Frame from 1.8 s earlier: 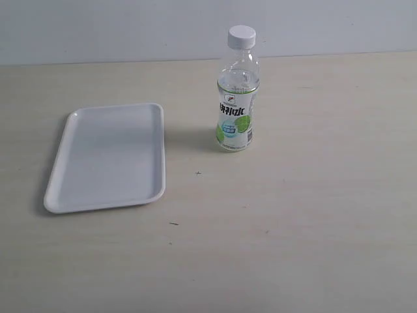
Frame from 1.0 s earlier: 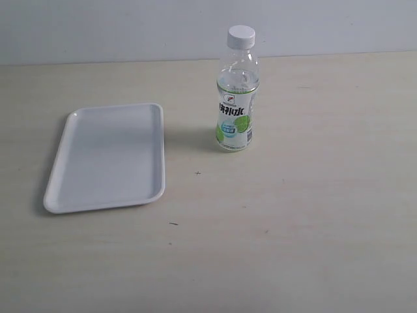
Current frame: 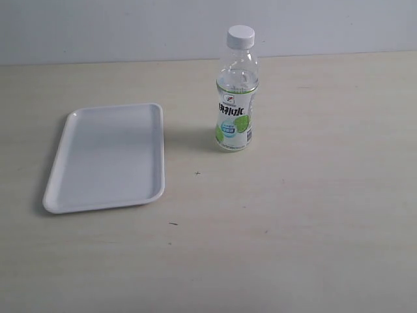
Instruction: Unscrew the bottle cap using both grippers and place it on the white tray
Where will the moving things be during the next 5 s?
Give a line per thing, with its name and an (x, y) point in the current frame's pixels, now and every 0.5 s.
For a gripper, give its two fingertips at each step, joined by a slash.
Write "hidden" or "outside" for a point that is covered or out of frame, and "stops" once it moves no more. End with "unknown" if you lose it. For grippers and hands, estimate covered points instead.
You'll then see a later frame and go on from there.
robot's left gripper: outside outside (121, 40)/(121, 41) (187, 85)/(190, 90) (200, 75)/(224, 108) (206, 85)/(229, 119) (228, 93)/(252, 128) (238, 92)/(264, 126) (245, 98)/(268, 124) (247, 101)/(265, 119) (247, 101)/(265, 119)

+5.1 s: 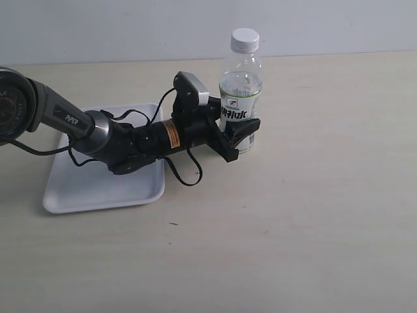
clear plastic bottle with lime label: (240, 97) (240, 98) (243, 99) (245, 99) (246, 101) stops
white bottle cap: (245, 39) (246, 40) (251, 43) (254, 44) (257, 47) (259, 50) (261, 52) (263, 53) (264, 53) (262, 53) (260, 53)
robot's right gripper: outside outside outside outside outside (263, 44)/(274, 41) (237, 58)/(276, 40) (238, 67)/(276, 50) (245, 64)/(270, 54) (245, 66)/(267, 53) (247, 70)/(260, 50)

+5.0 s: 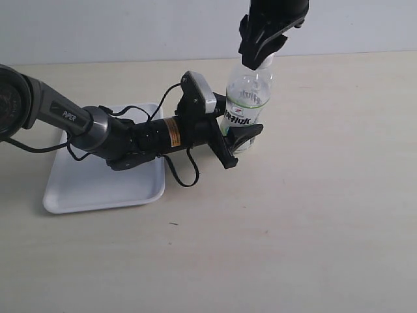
robot's right gripper: (247, 70)/(260, 50) (252, 73)/(254, 48) (259, 74)/(249, 49) (264, 73)/(244, 50) (268, 69)/(241, 52) (267, 71)/(237, 50) (256, 78)/(237, 37) (236, 72)/(265, 46) (232, 67)/(271, 51) (237, 65)/(267, 53) (241, 64)/(266, 53)

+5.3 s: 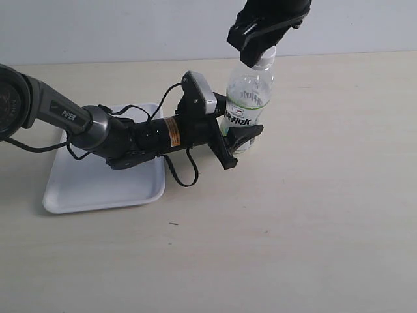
white bottle cap: (261, 54) (261, 53) (258, 49) (256, 40) (255, 30) hidden hidden hidden hidden hidden (245, 19)
robot's left gripper: (254, 100)/(269, 127) (254, 100)/(269, 126) (253, 100)/(269, 126) (253, 100)/(268, 125) (254, 100)/(269, 126) (253, 103)/(269, 124) (252, 104)/(269, 122) (251, 105)/(273, 134) (231, 107)/(244, 140) (185, 106)/(187, 110) (126, 65)/(126, 66)
robot's right gripper: (245, 67)/(264, 50) (252, 71)/(258, 48) (259, 71)/(248, 45) (265, 63)/(241, 42) (272, 32)/(245, 8) outside outside outside outside outside (212, 34)/(237, 19)

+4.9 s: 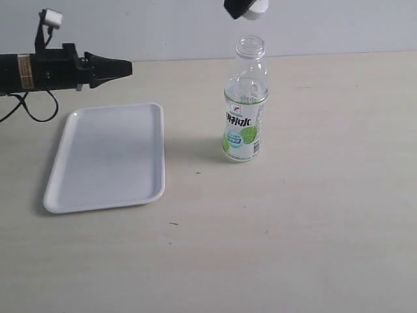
white bottle cap: (255, 8) (205, 64) (155, 120) (131, 150) (129, 162) (130, 166) stops
robot's left gripper: (138, 69)/(138, 69) (110, 61)/(111, 61) (90, 42)/(91, 42) (85, 41)/(85, 41) (85, 41)/(85, 41) (85, 42)/(85, 42) (85, 42)/(85, 42) (85, 42)/(85, 42) (86, 42)/(86, 42) (86, 44)/(87, 44) (93, 46)/(94, 46)
robot's right gripper: (229, 18)/(254, 4) (140, 98)/(162, 81) (120, 139)/(140, 123) (113, 161)/(132, 145) (110, 162)/(129, 146) (115, 174)/(134, 158) (111, 174)/(135, 153) (143, 26)/(153, 18) outside (366, 93)/(366, 93) (365, 109)/(365, 109)

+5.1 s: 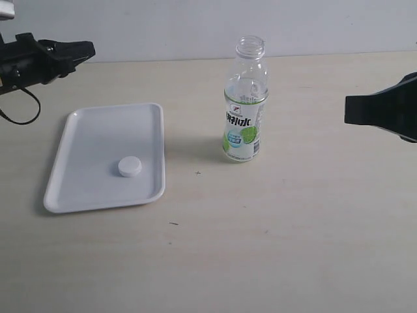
robot's left gripper: (99, 46)/(99, 46) (89, 26)/(90, 26) (50, 39)/(50, 39) outside outside outside outside outside stops
robot's right gripper: (365, 110)/(365, 110) (365, 110)/(365, 110) (365, 110)/(365, 110) (365, 110)/(365, 110) (365, 110)/(365, 110) (365, 110)/(365, 110) (362, 107)/(362, 107) (361, 107)/(362, 107) (365, 101)/(366, 101) outside outside

